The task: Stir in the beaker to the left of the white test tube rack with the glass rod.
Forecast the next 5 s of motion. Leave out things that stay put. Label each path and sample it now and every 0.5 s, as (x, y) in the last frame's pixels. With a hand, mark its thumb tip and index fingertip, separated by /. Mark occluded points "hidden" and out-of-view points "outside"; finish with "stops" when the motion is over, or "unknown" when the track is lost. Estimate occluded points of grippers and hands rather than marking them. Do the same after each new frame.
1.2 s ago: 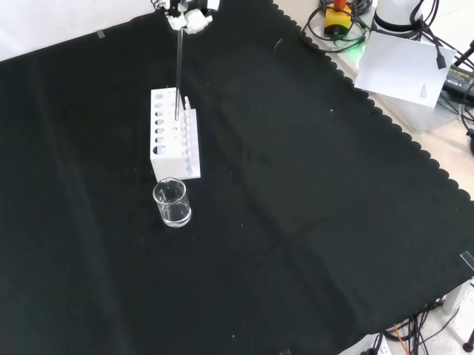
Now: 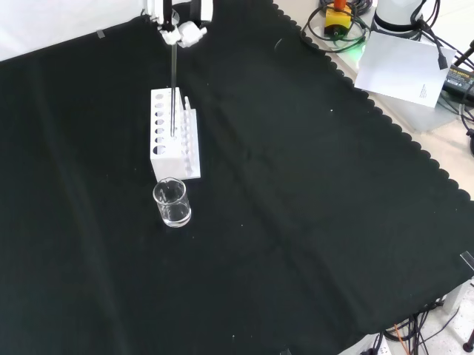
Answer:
glass rod: (174, 78) (178, 88) (181, 99) (177, 110) (169, 120) (159, 127) (158, 137) (163, 152) (164, 166) (160, 168) (162, 161)
white robot hand: (181, 40)/(172, 38) (185, 49)/(176, 49) (188, 59)/(179, 59) (182, 70)/(174, 72) (173, 80)/(165, 84) (163, 88)/(155, 92) (160, 101)/(152, 106) (165, 119)/(157, 125) (166, 137)/(158, 143) (163, 141)/(155, 147) (165, 135)/(157, 141)

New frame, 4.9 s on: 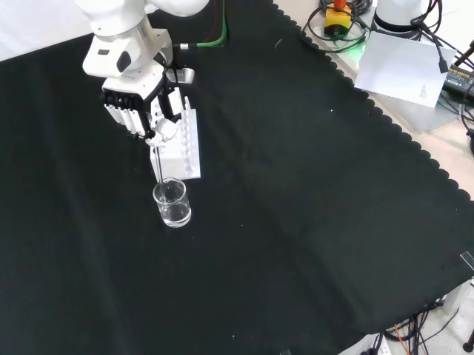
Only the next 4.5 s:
glass rod: (159, 162) (172, 161) (173, 171) (163, 159) (170, 158) (176, 162) (176, 161) (175, 161) (173, 168) (166, 167)
white robot hand: (161, 135)/(153, 141) (176, 134)/(167, 141) (176, 141)/(168, 149) (166, 130)/(158, 136) (173, 129)/(166, 136) (181, 134)/(173, 141) (180, 134)/(172, 141) (180, 133)/(171, 140) (178, 139)/(170, 147) (171, 138)/(163, 145)

